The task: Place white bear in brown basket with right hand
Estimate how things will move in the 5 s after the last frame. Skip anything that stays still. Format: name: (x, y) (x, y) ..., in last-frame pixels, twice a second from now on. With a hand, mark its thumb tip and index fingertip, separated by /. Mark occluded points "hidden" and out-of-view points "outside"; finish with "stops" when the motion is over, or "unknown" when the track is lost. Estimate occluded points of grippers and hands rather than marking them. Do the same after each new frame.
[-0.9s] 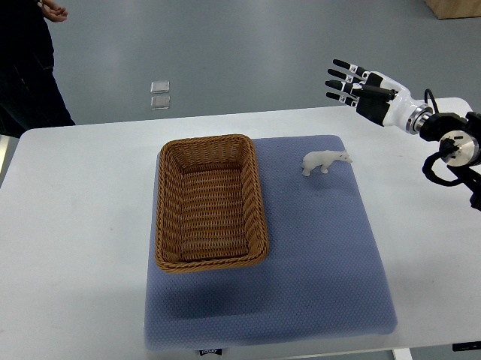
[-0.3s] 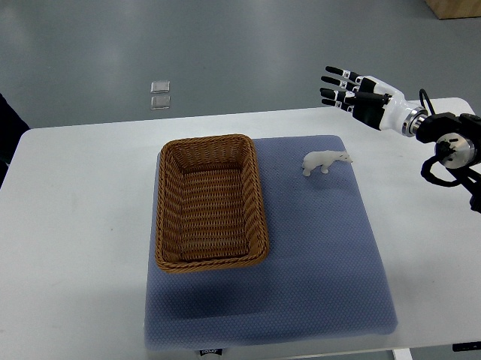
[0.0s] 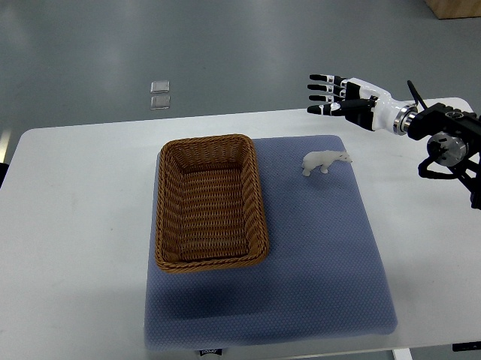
white toy bear: (326, 162) (326, 162) (326, 162) (326, 162) (326, 162) (324, 159) (308, 133) (262, 149) (216, 165) (213, 183) (217, 193)
black and white robot hand: (331, 111)/(310, 76) (306, 148)/(289, 101) (319, 168)/(293, 126) (318, 168)/(296, 137) (316, 168)/(299, 147) (313, 162)/(301, 150) (298, 136)/(286, 124) (253, 154)/(238, 142) (208, 173)/(191, 161) (205, 191)/(187, 180) (216, 199)/(180, 166)

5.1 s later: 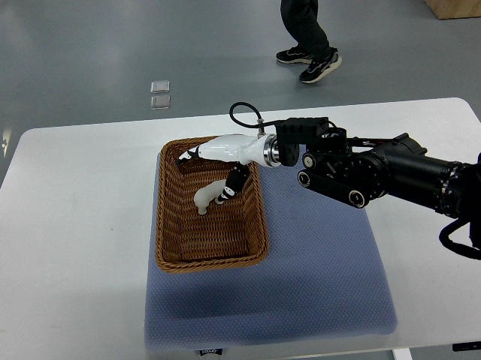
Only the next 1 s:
black and white robot hand: (218, 200)/(178, 162) (223, 138)/(209, 91) (291, 105)/(279, 75)

